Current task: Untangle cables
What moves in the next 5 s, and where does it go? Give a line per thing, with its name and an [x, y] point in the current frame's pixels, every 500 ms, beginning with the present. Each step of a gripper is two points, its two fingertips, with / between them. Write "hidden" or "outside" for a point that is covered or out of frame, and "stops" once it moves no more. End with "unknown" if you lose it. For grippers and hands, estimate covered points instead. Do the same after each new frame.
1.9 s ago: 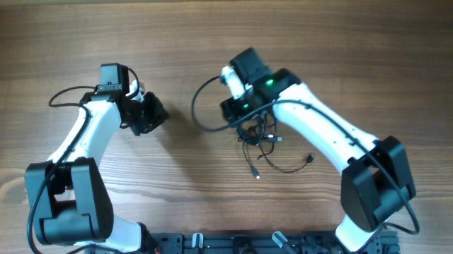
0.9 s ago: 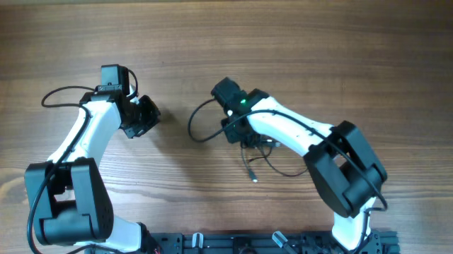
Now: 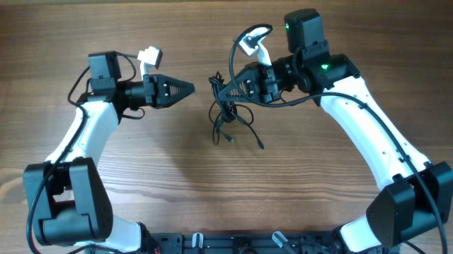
tangled black cables: [228, 111] [227, 100] [225, 93] [225, 92] [223, 94] [220, 104] [220, 118] [215, 117] [216, 121] [222, 131] [237, 132]
robot's left gripper: [192, 89]/[191, 87] [213, 92]/[213, 89] [216, 88]/[216, 80] [225, 85]/[225, 76] [225, 81]/[225, 81] [194, 70]/[194, 70] [191, 71]/[191, 71] [207, 88]/[207, 86] [213, 96]/[212, 88] [224, 96]/[224, 95] [225, 101]/[225, 101]
robot's right gripper: [220, 97]/[219, 96] [214, 79]/[215, 79] [213, 69]/[213, 70] [213, 72]/[213, 72] [214, 72]/[214, 72] [244, 106]/[245, 107] [255, 111]/[256, 111] [236, 105]/[236, 104] [228, 106]/[229, 106] [220, 113]/[220, 113] [246, 117]/[246, 116]

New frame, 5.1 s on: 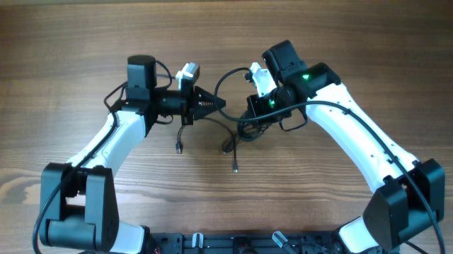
tangled black cables: [239, 133] [249, 155] [255, 163] [246, 150] [236, 133] [241, 134] [239, 134] [231, 131] [232, 131] [228, 130] [223, 128]
robot's left gripper: [225, 104]/[225, 104] [213, 120]/[223, 112] [212, 139]/[224, 134] [210, 136]/[221, 132] [223, 138]/[237, 137] [232, 131]/[246, 132] [231, 135]/[244, 135] [219, 133]/[235, 132] [238, 132]/[244, 131] [232, 129]/[240, 128] [233, 132]/[240, 130]
robot's right gripper: [247, 119]/[247, 119] [242, 122]/[255, 120] [279, 169]/[292, 169] [263, 145]/[264, 145] [260, 137]/[266, 136] [268, 129]/[276, 129] [264, 150]/[267, 149] [267, 144]/[268, 144] [255, 134]/[255, 134] [246, 133]/[246, 133] [235, 136]/[235, 136]

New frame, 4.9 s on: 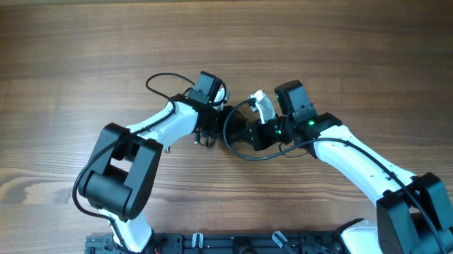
tangled black cables: [225, 128] [214, 126] [204, 123] [207, 125] [211, 126] [213, 127] [238, 129] [247, 129] [233, 129] [231, 128] [243, 136]
robot's left gripper: [233, 131]/[241, 129] [213, 127]/[218, 124] [196, 127]/[199, 124] [204, 129]/[209, 126] [210, 131]/[215, 128] [211, 131]/[217, 128] [216, 133]/[219, 131] [221, 128]/[230, 123] [224, 131]/[233, 127] [228, 128]/[228, 128] [208, 120]/[208, 120]
robot's right gripper: [238, 136]/[238, 136] [225, 137]/[225, 137] [261, 127]/[277, 128] [235, 117]/[247, 109] [232, 122]/[243, 114] [234, 125]/[242, 119] [277, 136]/[277, 136] [255, 127]/[255, 127] [251, 129]/[251, 129] [250, 129]/[250, 129] [265, 144]/[265, 144]

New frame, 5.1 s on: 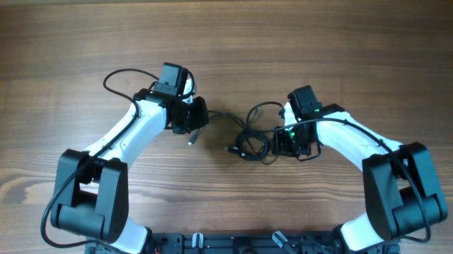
tangled black cables: [246, 138] [238, 138] [231, 132] [224, 126] [220, 123] [220, 124] [221, 125] [223, 127] [225, 126] [225, 122] [227, 118]
robot's left gripper: [207, 121]/[207, 121] [218, 129]/[233, 128] [231, 132]/[241, 138] [221, 123]/[221, 123] [216, 114]/[216, 114] [218, 113]/[218, 113] [211, 114]/[217, 114] [206, 106]/[216, 102] [212, 118]/[222, 116] [214, 114]/[224, 113] [224, 104]/[231, 102]
robot's right gripper: [274, 152]/[276, 152] [260, 145]/[261, 145] [260, 144]/[260, 144] [251, 133]/[260, 134] [240, 105]/[247, 104] [271, 129]/[272, 129] [257, 115]/[257, 115] [228, 103]/[228, 103] [227, 98]/[227, 98] stops

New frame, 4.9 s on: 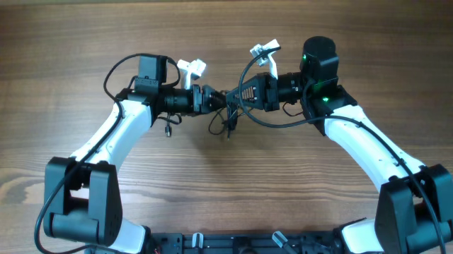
tangled black cables: [226, 118] [229, 116] [225, 110] [220, 108] [222, 115] [224, 121] [228, 116] [226, 116] [231, 123] [225, 117] [221, 116]
robot's left gripper: [221, 105]/[229, 103] [234, 117]/[241, 114] [220, 102]/[220, 102] [196, 101]/[196, 101] [214, 120]/[214, 120] [219, 118]/[219, 118] [212, 116]/[212, 116] [208, 114]/[208, 114] [221, 122]/[221, 122] [216, 117]/[216, 117] [189, 106]/[189, 106]
robot's right gripper: [227, 97]/[227, 97] [227, 99]/[227, 98] [239, 86]/[239, 86] [277, 113]/[286, 118] [239, 107]/[252, 97] [234, 114]/[241, 107] [276, 109]/[276, 109] [267, 96]/[287, 96] [249, 102]/[264, 89] [253, 102]/[253, 102] [339, 106]/[345, 109]

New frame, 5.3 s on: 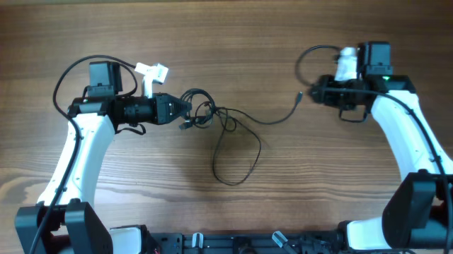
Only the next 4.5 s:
tangled black cables: [224, 126] [232, 127] [235, 128] [241, 133] [245, 126] [246, 120] [245, 115] [245, 114] [243, 118] [237, 124]
robot's left gripper: [190, 106]/[190, 106] [205, 108]/[205, 108] [205, 109]/[205, 109] [219, 115]/[219, 115] [200, 114]/[208, 115] [210, 116]/[219, 116] [221, 116]/[230, 107] [213, 95]/[220, 87] [213, 93]/[213, 93] [207, 100]/[208, 99]
robot's right gripper: [302, 93]/[316, 96] [234, 124]/[246, 110] [287, 110]/[299, 113] [223, 110]/[233, 97] [235, 100]/[235, 100] [244, 93]/[244, 94] [232, 82]/[232, 83] [230, 86]/[230, 87] [231, 92]/[231, 92] [252, 120]/[252, 119]

